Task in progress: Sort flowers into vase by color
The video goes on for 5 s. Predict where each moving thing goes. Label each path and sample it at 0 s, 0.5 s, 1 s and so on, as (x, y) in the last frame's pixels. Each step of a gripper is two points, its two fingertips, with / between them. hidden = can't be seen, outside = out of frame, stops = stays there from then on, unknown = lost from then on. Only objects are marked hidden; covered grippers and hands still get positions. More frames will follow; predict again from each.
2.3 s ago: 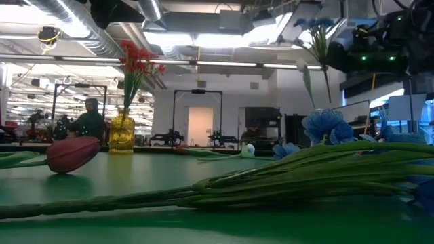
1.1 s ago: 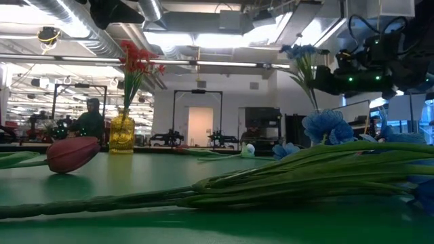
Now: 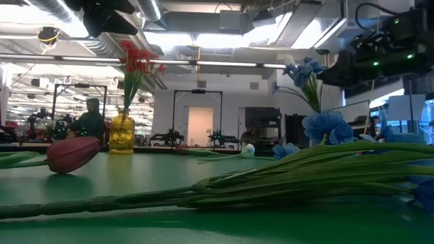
red tulip: (49, 157) (49, 157) (49, 157) (49, 157) (49, 157) (49, 157) (49, 157) (49, 157) (49, 157) (52, 157) (57, 143)
robot's left gripper: (137, 32)/(133, 13) (138, 31)/(134, 11) (153, 39)/(148, 22) (165, 72)/(146, 40) (201, 94)/(176, 47) (169, 139)/(148, 118) (53, 51)/(27, 16) outside outside outside outside
robot's right gripper: (316, 76)/(323, 81) (328, 62)/(327, 72) (327, 35)/(321, 47) (317, 34)/(313, 43) (316, 31)/(313, 40) (316, 31)/(313, 40) (315, 33)/(313, 41) (315, 32)/(313, 42) (316, 32)/(313, 43) (315, 37)/(313, 46) (315, 37)/(313, 46)

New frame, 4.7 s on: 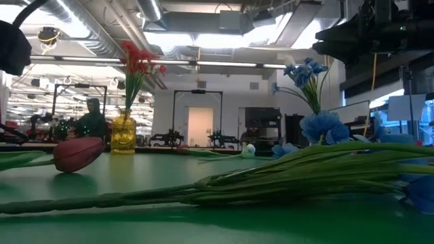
red tulip: (54, 157) (60, 134) (41, 84) (23, 34) (92, 20) (127, 22) (125, 31) (123, 39) (120, 48) (122, 60) (126, 73)
robot's left gripper: outside outside outside outside outside outside (122, 2)/(122, 2) (114, 21)/(114, 21) (119, 35)/(119, 35) (130, 57)/(130, 57) (131, 72)/(134, 72)

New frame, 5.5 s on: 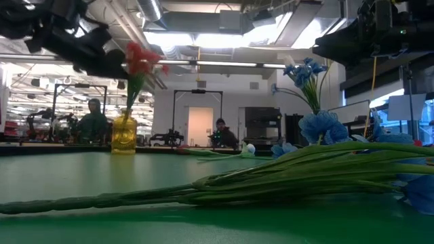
red flower bunch: (418, 148) (418, 148) (418, 148) (418, 148) (418, 148) (418, 148) (418, 148) (419, 146) (421, 143) (413, 135) (351, 82)
robot's left gripper: (120, 76)/(130, 77) (116, 52)/(125, 47) (131, 31)/(128, 15) (139, 57)/(138, 46) (169, 86)/(169, 77) (179, 83)/(181, 75) (181, 79)/(184, 72) (181, 79)/(183, 73) (177, 77)/(177, 70) (176, 76)/(175, 68) (170, 11)/outside
robot's right gripper: (315, 42)/(313, 51) (315, 42)/(313, 51) (315, 43)/(313, 51) (315, 56)/(313, 64) (312, 69)/(310, 78) (330, 87)/(333, 93) (396, 108)/(400, 114) outside outside outside (363, 108)/(364, 109)

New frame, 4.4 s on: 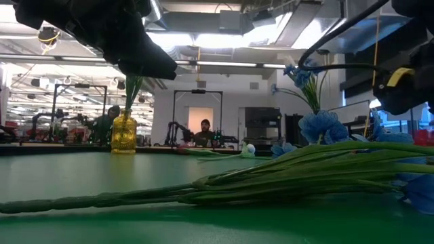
red flower bunch: (423, 140) (366, 103) (293, 34) (240, 22) (211, 22) (182, 22) (182, 23) (183, 25) (184, 27) (157, 25) (130, 22)
robot's left gripper: (176, 76)/(176, 68) (175, 33)/(173, 19) outside outside (206, 6)/outside (207, 0)/outside outside outside outside outside outside
robot's right gripper: outside (396, 133)/(396, 133) (287, 9)/(288, 9) outside outside outside outside outside outside outside outside/(223, 6)

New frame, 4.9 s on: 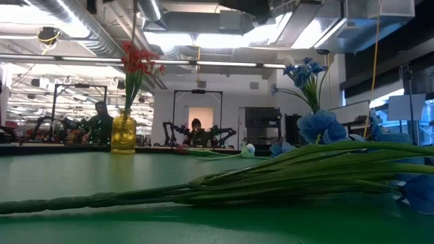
red flower bunch: (134, 24) (113, 18) (115, 28) (125, 42) (129, 52) (132, 61) (123, 68) (121, 72) (119, 76) (116, 78) (113, 78)
robot's left gripper: outside outside (116, 20)/(116, 20) (125, 49)/(125, 49) (133, 63)/(133, 63) (131, 73)/(131, 73) (122, 83)/(123, 83) (120, 96)/(127, 93) (117, 76)/(125, 71) (104, 60)/(114, 55) (95, 24)/(103, 16)
robot's right gripper: outside/(221, 2) outside/(223, 3) outside/(224, 6) outside/(226, 12) (221, 12)/(220, 31) (219, 16)/(219, 34) (219, 15)/(218, 33) (218, 13)/(218, 32) (220, 16)/(219, 34) stops

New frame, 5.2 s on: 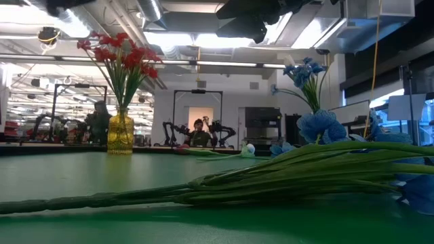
robot's left gripper: outside outside (155, 5)/outside (169, 21)/(165, 6) (164, 49)/(154, 33) (170, 49)/(169, 34) stops
robot's right gripper: (220, 17)/(219, 35) (240, 41)/(242, 51) (249, 57)/(251, 63) (272, 87)/(275, 91) (294, 104)/(296, 108) (251, 105)/(266, 111) (242, 135)/(257, 143) (238, 132)/(253, 140) (240, 150)/(257, 153) (245, 152)/(256, 154) (247, 154)/(250, 155)

